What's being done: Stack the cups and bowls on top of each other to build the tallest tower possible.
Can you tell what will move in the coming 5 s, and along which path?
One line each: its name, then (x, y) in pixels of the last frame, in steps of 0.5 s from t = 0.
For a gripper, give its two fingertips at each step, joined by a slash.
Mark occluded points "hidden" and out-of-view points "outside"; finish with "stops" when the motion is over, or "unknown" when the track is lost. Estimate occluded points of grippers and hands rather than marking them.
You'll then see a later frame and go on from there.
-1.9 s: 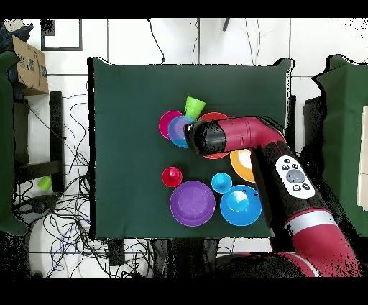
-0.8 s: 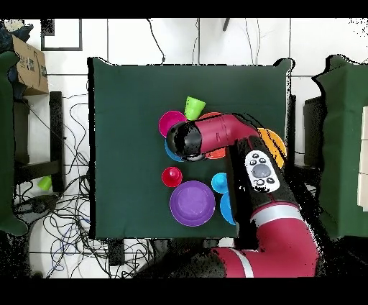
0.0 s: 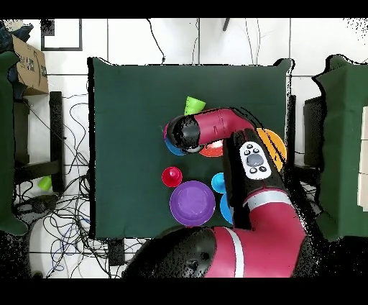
small translucent blue bowl: (180, 140) (179, 137) (174, 135) (175, 131) (171, 132) (162, 133) (160, 137) (160, 137) (160, 137) (160, 136) (164, 133)
small pink bowl: (178, 131) (176, 131) (167, 121) (167, 121) (167, 121) hidden (163, 121) stops
gripper: (195, 134)/(195, 134) (192, 130)/(192, 130) (189, 131)/(189, 131) (194, 130)/(194, 130) (190, 130)/(190, 130) (178, 130)/(178, 130) (175, 133)/(175, 133) (175, 133)/(175, 133) (175, 133)/(175, 133) (175, 132)/(175, 132) (178, 129)/(178, 129)

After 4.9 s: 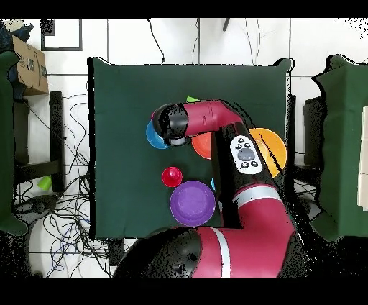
small translucent blue bowl: (162, 133) (170, 131) hidden (183, 126) (178, 126) (173, 124) (170, 122) (167, 119) (162, 116) stops
gripper: (177, 130)/(177, 130) (186, 126)/(186, 126) (193, 121)/(193, 121) (199, 121)/(199, 121) (195, 122)/(195, 122) (187, 122)/(187, 122) (187, 119)/(187, 119) (184, 114)/(184, 114) (177, 112)/(177, 112) stops

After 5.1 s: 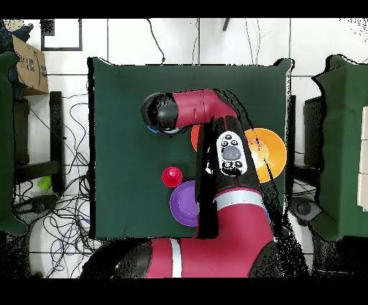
gripper: (176, 112)/(176, 112) (171, 113)/(183, 112) (171, 113)/(183, 112) (171, 112)/(182, 111) (169, 118)/(180, 117) (168, 122)/(179, 121) (169, 123)/(179, 122) (165, 128)/(176, 128) (164, 127)/(176, 127) (160, 134)/(172, 133) (157, 136)/(168, 136)

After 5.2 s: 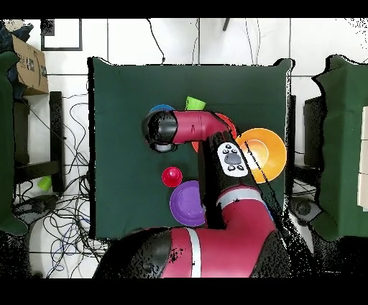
gripper: (157, 137)/(168, 137) (156, 139)/(167, 139) (156, 138)/(167, 138) (158, 133)/(169, 133) (158, 130)/(170, 129) (159, 130)/(171, 129) (160, 128)/(172, 128) (161, 127)/(172, 127) (161, 128)/(172, 127) stops

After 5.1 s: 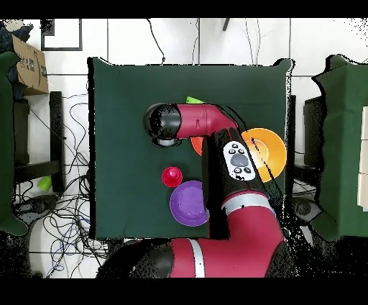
gripper: (160, 130)/(171, 130) (160, 129)/(171, 129) (160, 129)/(171, 129) (160, 131)/(171, 131) (160, 131)/(171, 131) (161, 125)/(173, 125) (165, 117)/(178, 117) (194, 112)/(206, 113) (226, 113)/(238, 114) (220, 109)/(232, 109) (206, 108)/(217, 108)

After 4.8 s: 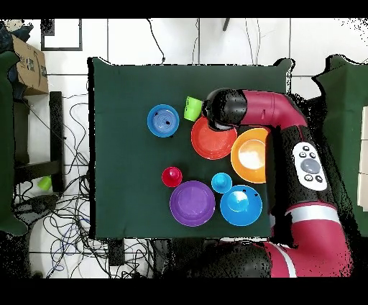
green cup: (194, 108) (194, 108) (194, 108) hidden (194, 108) (194, 108) (193, 108) (190, 109) (183, 109) stops
gripper: (213, 108)/(224, 109) (203, 104)/(214, 104) (185, 100)/(195, 99) (170, 131)/(176, 127) (184, 138)/(186, 131) (204, 125)/(206, 116) (216, 113)/(219, 105) (204, 115)/(206, 107) (188, 116)/(190, 109) stops

